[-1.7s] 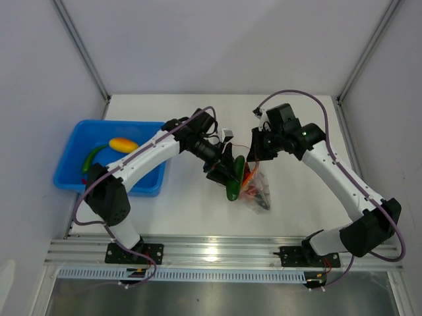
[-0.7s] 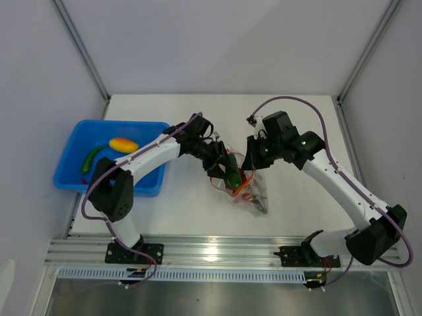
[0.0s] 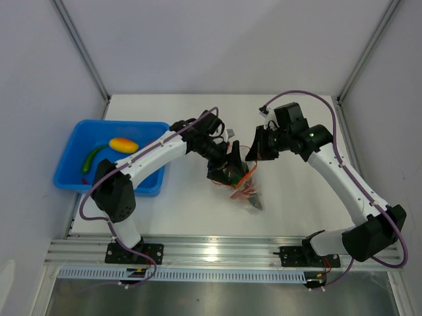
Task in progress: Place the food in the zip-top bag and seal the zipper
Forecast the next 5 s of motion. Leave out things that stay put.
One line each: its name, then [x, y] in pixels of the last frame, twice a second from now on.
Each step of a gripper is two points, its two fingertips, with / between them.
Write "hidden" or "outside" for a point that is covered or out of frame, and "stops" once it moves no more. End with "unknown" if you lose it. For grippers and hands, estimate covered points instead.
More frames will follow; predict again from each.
clear zip-top bag with orange zipper: [239, 178] [238, 178] [239, 179] [240, 180] [240, 180] [242, 180] [242, 180] [243, 179] [244, 176] [246, 175] [249, 174]
dark green cucumber: [233, 175] [235, 177] [236, 179] [234, 180] [231, 182] [230, 182] [232, 180] [233, 178] [235, 176] [238, 173] [244, 171]
robot's left gripper: [229, 184]/[245, 178] [215, 172]/[233, 169] [156, 154]/[170, 141] [121, 156]/[127, 137] [95, 158]/[97, 138] [90, 164]/[89, 146] [94, 168]/[93, 150] [98, 164]/[103, 146] [117, 156]/[123, 137] [119, 155]/[124, 138] [120, 149]/[124, 140]
robot's right gripper: [246, 158]/[246, 158] [246, 159]/[246, 159] [247, 161]/[247, 161] [247, 163]/[247, 163] [248, 165]/[248, 165] [251, 166]/[251, 166] [254, 165]/[254, 165] [254, 164]/[254, 164] [254, 159]/[254, 159] [257, 158]/[257, 158] [260, 158]/[260, 158]

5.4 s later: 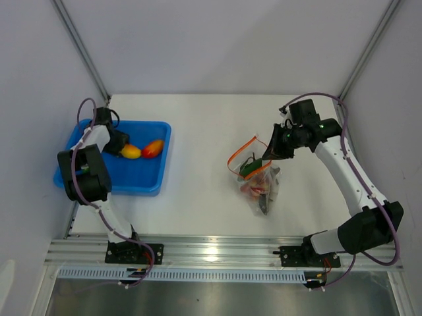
clear zip-top bag with orange zipper: [255, 173] [253, 174] [250, 175] [244, 174] [242, 173] [242, 172] [241, 171] [241, 171] [242, 173] [241, 176] [249, 176]
dark green cucumber: [251, 169] [249, 171] [246, 173] [240, 172] [237, 171] [237, 170] [238, 169] [237, 169] [237, 169] [237, 175] [242, 176]
yellow mango: [127, 150] [145, 142] [172, 134] [215, 135] [233, 149] [239, 165] [240, 172] [240, 169] [241, 172] [250, 184] [255, 197]
robot's left gripper: [123, 155]/[127, 145] [130, 148]/[136, 137] [166, 132]/[176, 125] [217, 136]/[227, 135] [231, 147]/[242, 147] [233, 160]/[244, 160] [230, 166]/[249, 171] [209, 157]/[228, 163] [220, 178]/[224, 179] [239, 165]/[239, 165] [235, 176]/[235, 176]
robot's right gripper: [263, 158]/[263, 158] [261, 159]/[261, 159] [256, 159]/[256, 159] [248, 156]/[248, 156] [248, 154]/[248, 154] [248, 151]/[248, 151] [249, 151]/[249, 151] [250, 153]/[250, 153] [251, 155]/[251, 155] [258, 161]/[258, 161] [260, 164]/[260, 164]

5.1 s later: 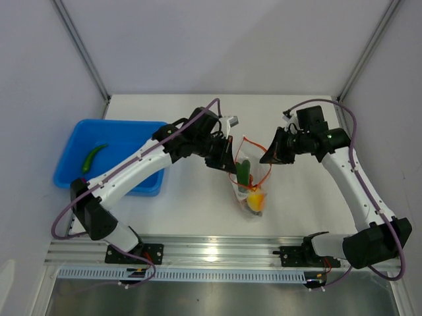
yellow mango: [256, 199] [252, 199] [250, 198] stops
red-orange mango: hidden hidden [152, 150] [152, 150] [152, 150] [152, 150] [153, 150] [153, 152] [173, 149] [197, 145] [225, 147]
robot's left gripper: [236, 172]/[236, 172] [226, 174]/[232, 175] [173, 139]/[194, 134] [140, 150]/[152, 131] [141, 160]/[144, 139] [146, 162]/[146, 142] [148, 160]/[148, 146] [143, 154]/[144, 150] [130, 149]/[131, 143] [175, 140]/[178, 137] [218, 136]/[222, 134]

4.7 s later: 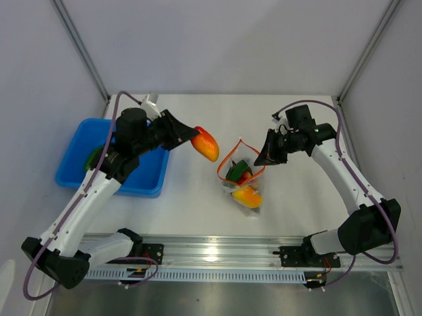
yellow mango: [247, 196] [247, 196] [247, 196] [250, 196] [259, 197] [255, 196] [256, 196] [255, 196] [253, 197] [250, 197] [247, 195]
red-orange mango: [205, 144] [230, 148] [239, 151] [245, 170] [248, 182] [251, 176] [253, 176] [252, 175] [248, 176] [245, 175] [240, 173]
robot's left gripper: [194, 134]/[197, 132] [226, 136]/[231, 135] [233, 138]/[238, 138] [243, 158]/[248, 158] [247, 172]/[252, 172] [236, 172]/[256, 175] [217, 155]/[239, 160] [159, 140]/[181, 131] [119, 149]/[134, 130] [104, 160]/[111, 139] [92, 154]/[103, 137]
robot's right gripper: [255, 164]/[255, 164] [254, 160]/[254, 160] [254, 160]/[254, 160] [255, 159]/[255, 159] [255, 159]/[255, 159] [255, 158]/[255, 158] [256, 158]/[256, 158] [256, 160]/[256, 160] [249, 166]/[249, 166] [248, 166]/[248, 166] [244, 160]/[244, 160]

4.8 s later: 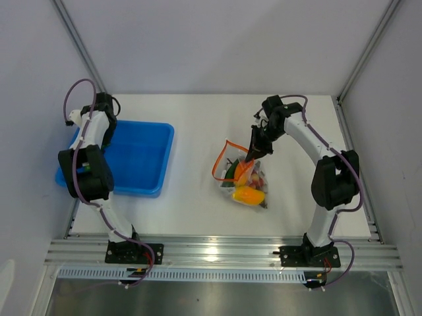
dark green cucumber: [230, 174] [223, 174] [221, 176] [220, 178] [220, 178] [220, 178] [221, 178] [222, 177] [223, 175] [226, 173] [228, 171]
red-orange mango: [243, 173] [235, 172] [231, 174] [231, 176] [231, 176] [231, 176] [232, 176] [232, 176] [234, 175] [237, 173] [239, 172]
green chili pepper: [94, 156] [94, 156] [94, 156] hidden hidden hidden [94, 156] hidden [110, 153] [138, 149] [179, 151]
robot's left gripper: [97, 155]/[105, 137] [86, 156]/[105, 149] [87, 156]/[109, 154] [88, 163]/[108, 161] [87, 164]/[106, 161] [82, 162]/[101, 159] [88, 168]/[98, 166] [92, 171]/[98, 170] [111, 165]/[117, 162] [135, 165]/[142, 163] [172, 166]/[178, 165]
robot's right gripper: [246, 161]/[246, 161] [236, 160]/[236, 160] [231, 165]/[231, 165] [230, 166]/[230, 166] [230, 165]/[230, 165] [230, 165]/[230, 165] [231, 165]/[231, 165] [232, 164]/[232, 164] [234, 160]/[234, 160] [236, 158]/[236, 158] [237, 156]/[237, 156]

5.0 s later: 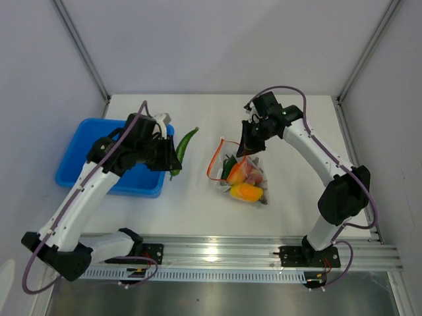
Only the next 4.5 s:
clear zip-top bag with orange zipper: [238, 173] [239, 171] [232, 176] [233, 181] stops
dark green cucumber: [228, 171] [231, 168] [222, 174] [222, 178] [223, 179] stops
yellow mango: [247, 192] [247, 190] [243, 194] [242, 198] [243, 200] [244, 201] stops
red-orange mango: [239, 172] [241, 169] [235, 175] [236, 178] [237, 180] stops
green chili pepper: [183, 151] [206, 163] [211, 164] [217, 173] [219, 173] [221, 173] [224, 173] [226, 176] stops
robot's left gripper: [174, 167]/[181, 167] [192, 175]/[199, 176] [197, 174]/[204, 176] [204, 184]/[211, 185] [210, 190]/[216, 191] [209, 182]/[216, 183] [212, 178]/[219, 179] [216, 178]/[224, 179] [198, 168]/[222, 171] [197, 185]/[213, 186]
robot's right gripper: [238, 156]/[238, 156] [240, 153]/[240, 153] [235, 155]/[235, 155] [233, 159]/[233, 159] [231, 163]/[231, 163] [229, 164]/[229, 164] [231, 162]/[231, 162] [232, 162]/[232, 162] [235, 161]/[235, 161] [236, 161]/[236, 161]

